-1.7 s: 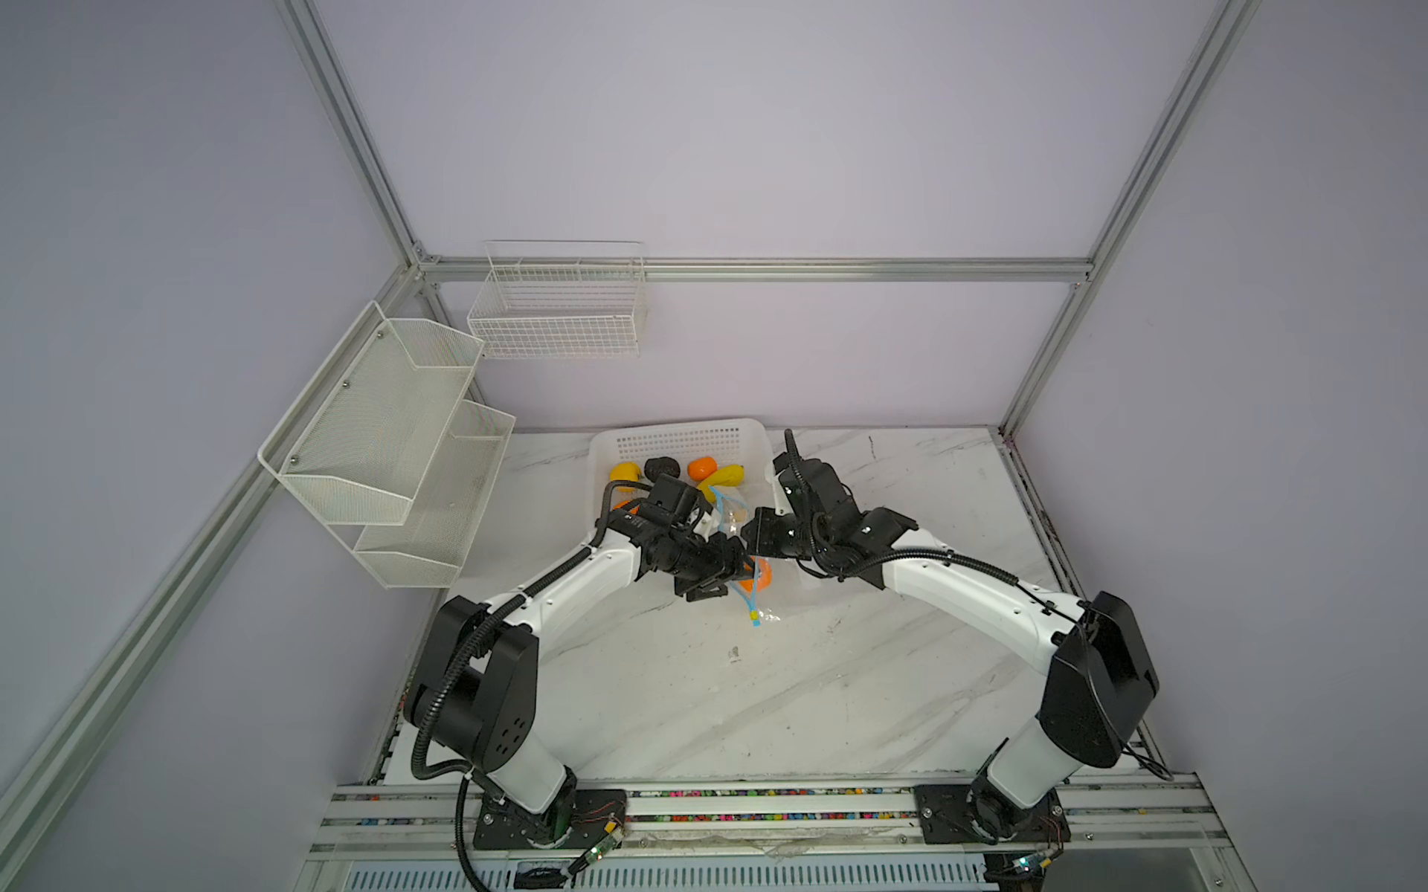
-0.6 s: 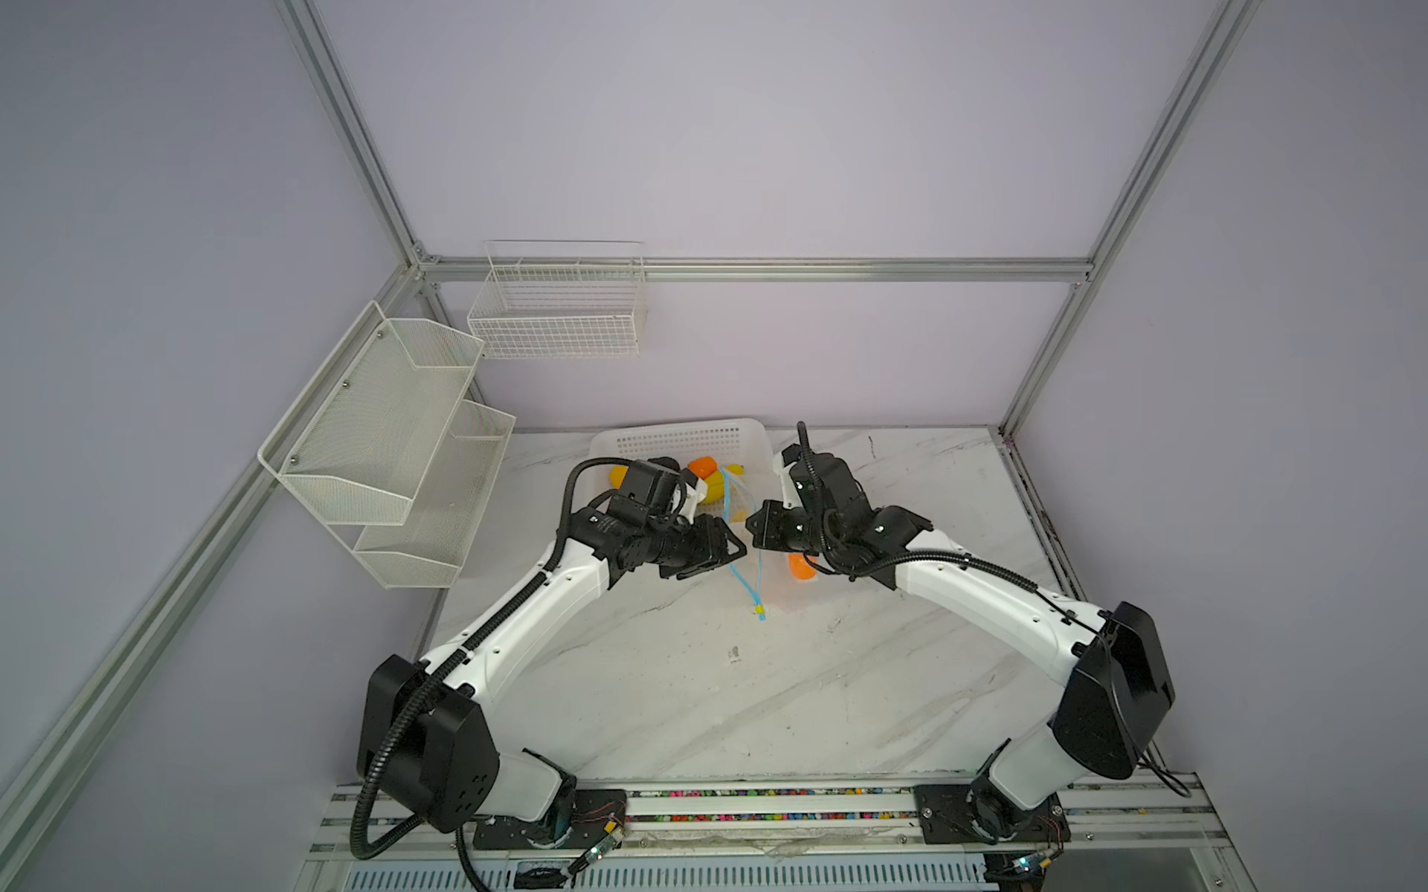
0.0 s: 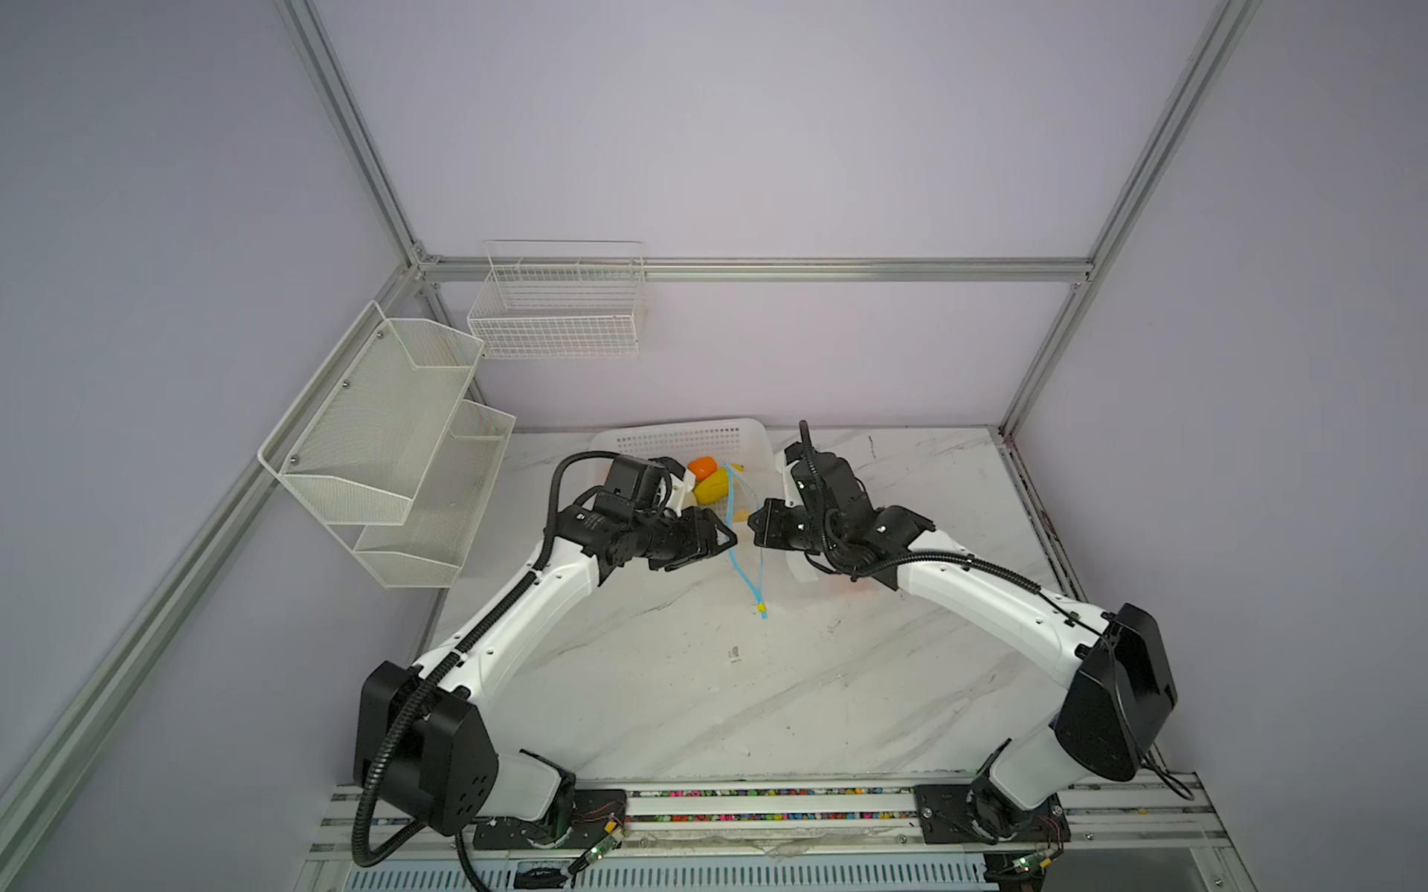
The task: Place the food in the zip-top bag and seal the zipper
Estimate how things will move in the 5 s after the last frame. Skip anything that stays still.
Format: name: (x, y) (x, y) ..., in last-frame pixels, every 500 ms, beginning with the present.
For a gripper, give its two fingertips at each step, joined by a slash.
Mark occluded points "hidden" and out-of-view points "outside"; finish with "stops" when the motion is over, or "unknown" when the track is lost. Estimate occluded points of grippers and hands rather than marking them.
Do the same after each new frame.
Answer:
round orange tangerine: hidden hidden (627, 520) (627, 520) (631, 520) (633, 520) (634, 515) (635, 509) (660, 502) (692, 493) (715, 500)
left gripper: (730, 549)/(739, 537) (663, 529)/(690, 517) (618, 515)/(658, 504) (616, 515)/(654, 510) (616, 520)/(652, 516) (618, 524)/(651, 519) (620, 522)/(652, 516) (622, 519)/(653, 510) (656, 519)/(674, 506) (696, 512)/(703, 499) (719, 518)/(725, 507)

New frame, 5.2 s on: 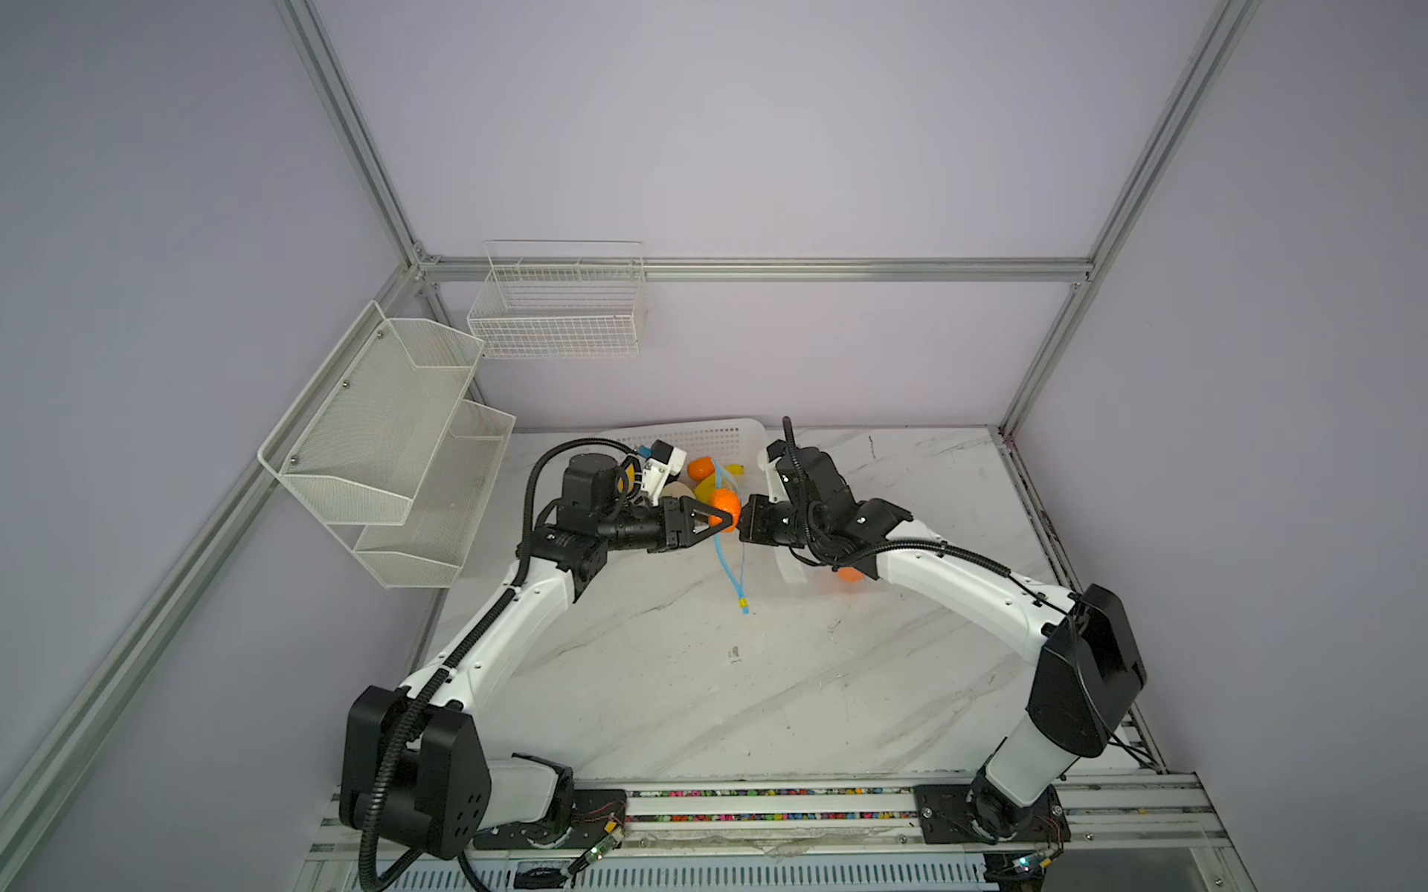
round orange tangerine: (723, 508) (726, 513) (725, 520) (725, 524) (727, 526) (727, 530) (725, 537) (727, 544) (729, 552) hidden hidden
left gripper: (727, 526)/(732, 515) (731, 531)/(735, 521) (730, 538)/(735, 529) (732, 541)/(736, 532) (733, 541)/(739, 532) (732, 545)/(738, 537) (732, 553)/(737, 543) (734, 561)/(739, 549) (736, 570)/(742, 555) stops

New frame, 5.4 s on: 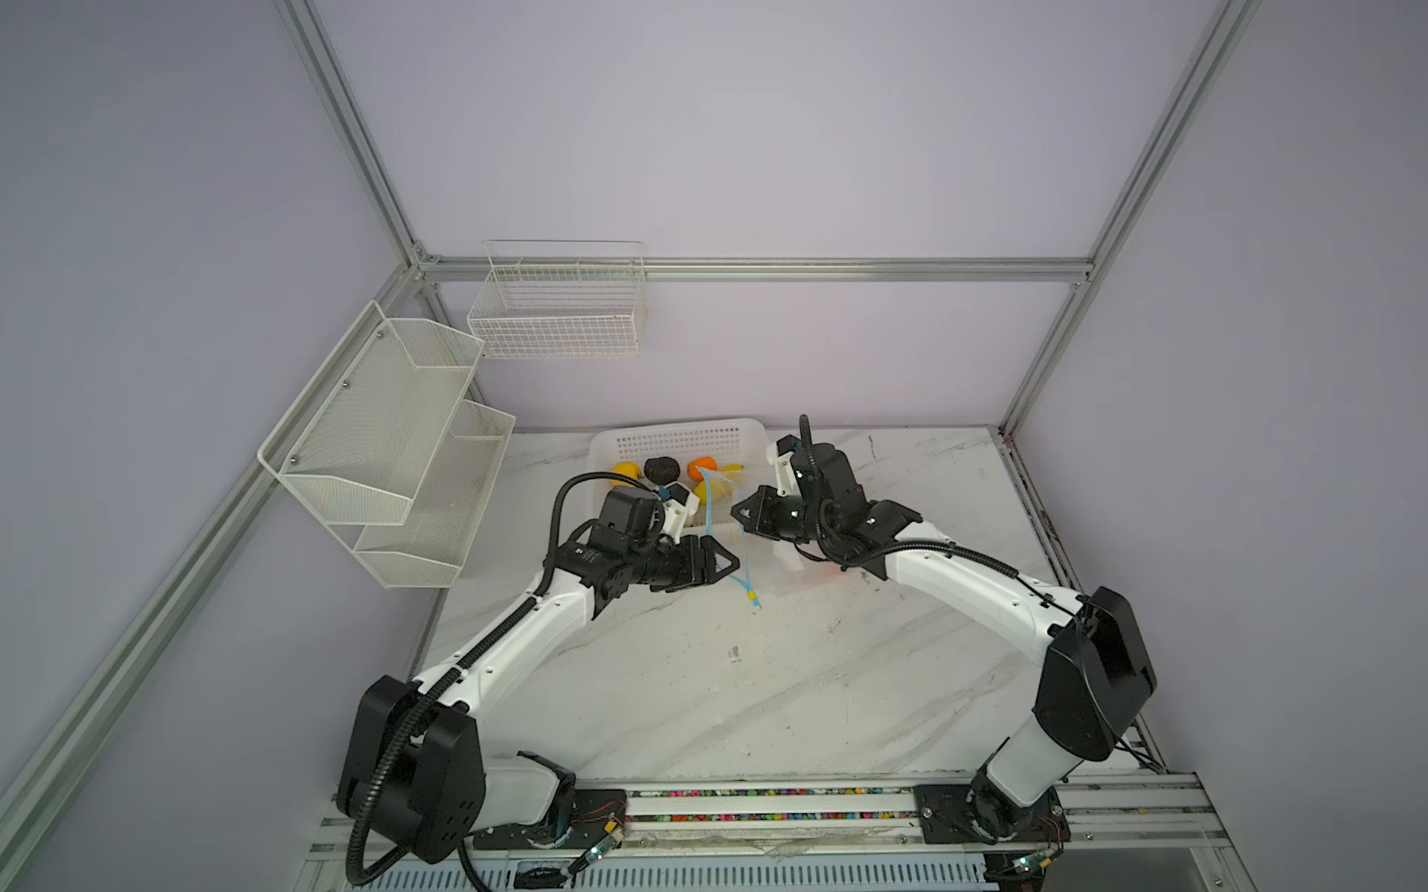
left gripper: (732, 573)/(741, 560) (708, 542)/(717, 526) (687, 525)/(705, 512) (667, 513)/(696, 504) (660, 508)/(697, 497) (661, 508)/(703, 497) (653, 510)/(696, 499) (643, 511)/(692, 497) stops

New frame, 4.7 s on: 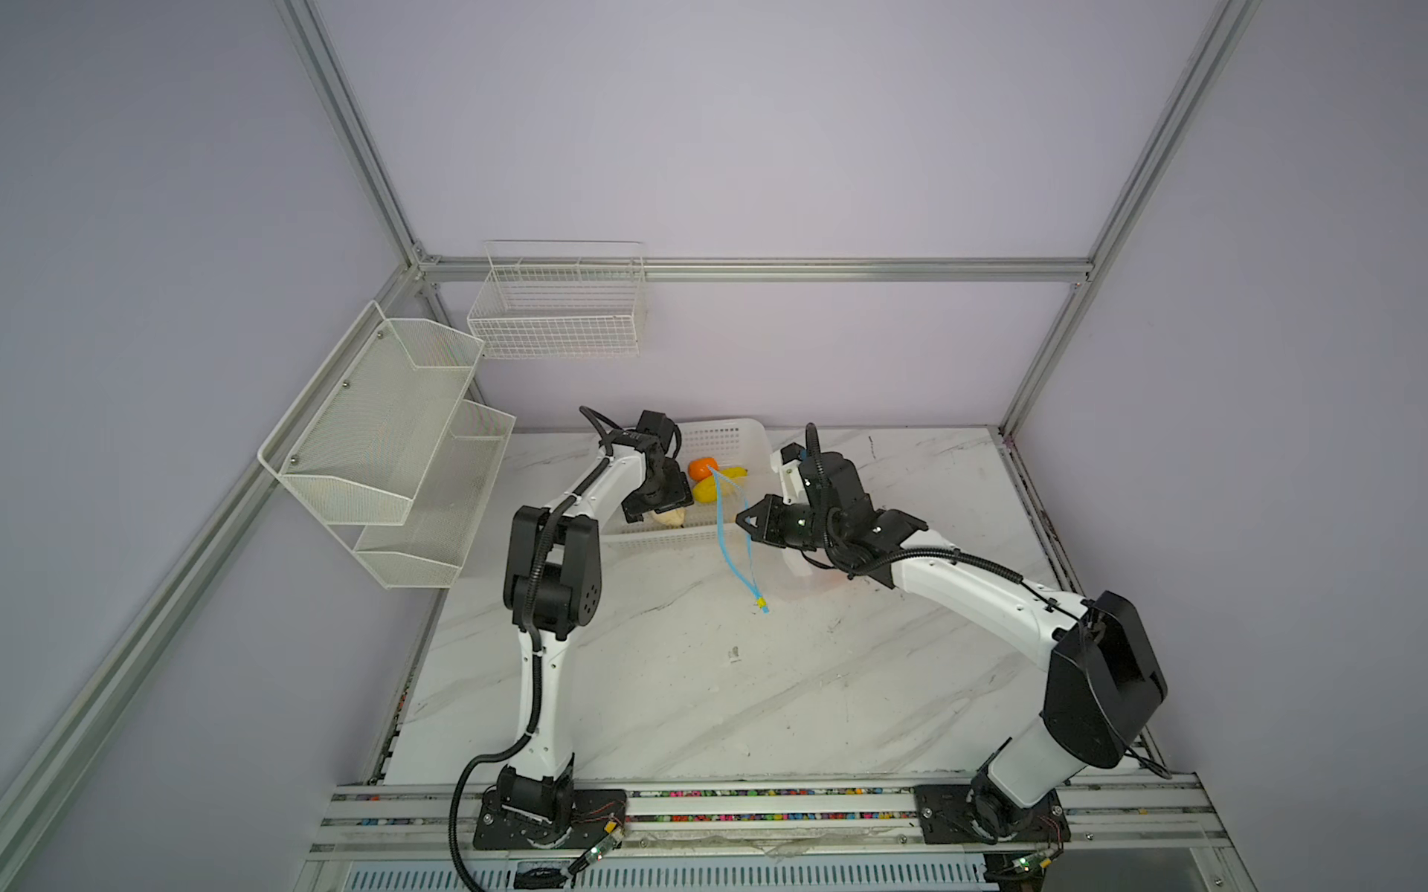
cream pear: (665, 513) (665, 514) (665, 514) (664, 501) (663, 495) (669, 494) (686, 490) (701, 483) (713, 483) (721, 490) (720, 498)
left gripper: (643, 517)/(687, 504) (644, 520)/(687, 508) (645, 521)/(687, 510) (644, 509)/(684, 497) (644, 504)/(683, 491) (661, 505)/(685, 490) (692, 499)/(704, 485) (713, 491)/(720, 480) (726, 490)/(733, 481) (734, 496)/(741, 488) (733, 504)/(740, 497)

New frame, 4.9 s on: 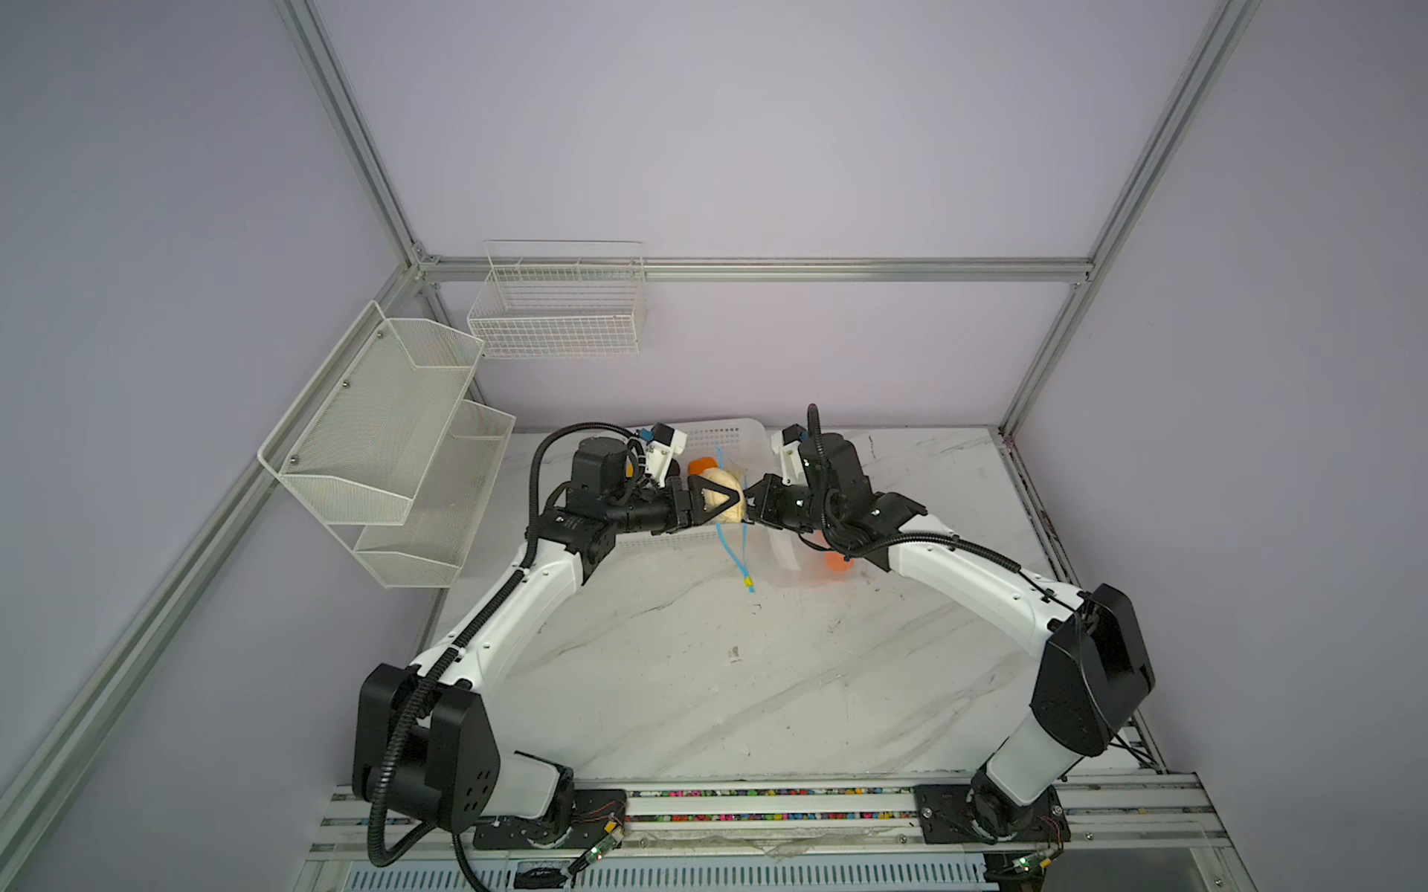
cream pear: (721, 495) (716, 508) (713, 522) (708, 530) (710, 526) (719, 526) (730, 534) (776, 554) (811, 555) stops
left gripper: (734, 502)/(741, 495) (730, 515)/(736, 506) (724, 528)/(732, 518) (717, 535)/(726, 524) (718, 531)/(727, 520) (728, 534)/(737, 521) (732, 546)/(741, 530) (734, 544)/(743, 523) (728, 540)/(737, 520) (701, 528)/(711, 506) (664, 518)/(677, 501)

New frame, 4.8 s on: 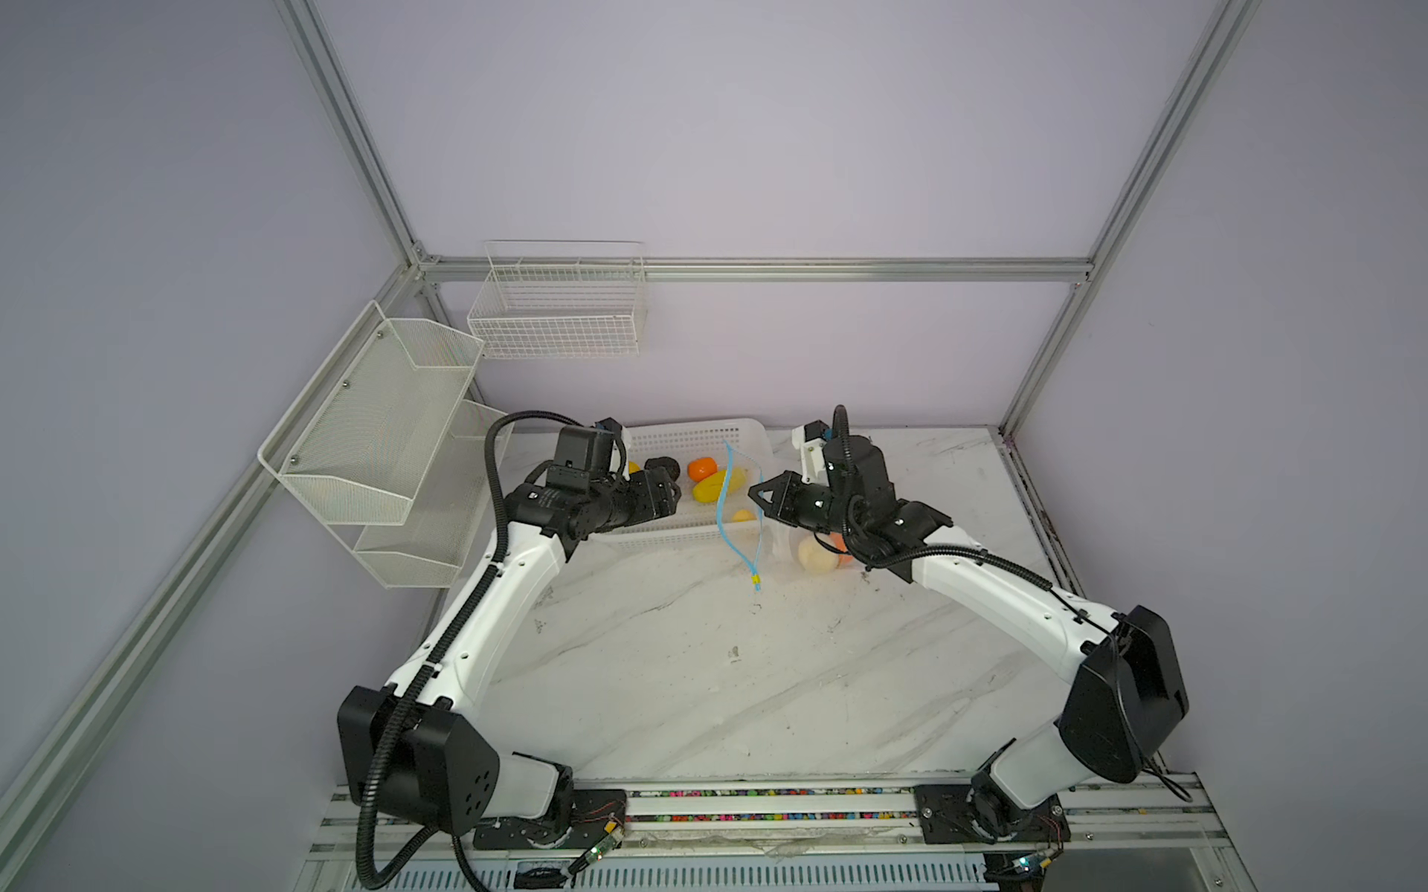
white plastic basket: (681, 477) (679, 479) (677, 479) (666, 485) (656, 491) stops
small yellow lemon: (745, 517) (743, 517) (743, 519) (733, 527) (724, 534) (723, 535) (722, 535) (721, 535) hidden (714, 535) hidden
left gripper: (669, 513)/(681, 493) (656, 525)/(671, 514) (636, 530)/(656, 519) (615, 532)/(636, 521) (614, 537)/(636, 528) (651, 533)/(683, 524) (688, 531)/(728, 523) (698, 540)/(739, 533) stops

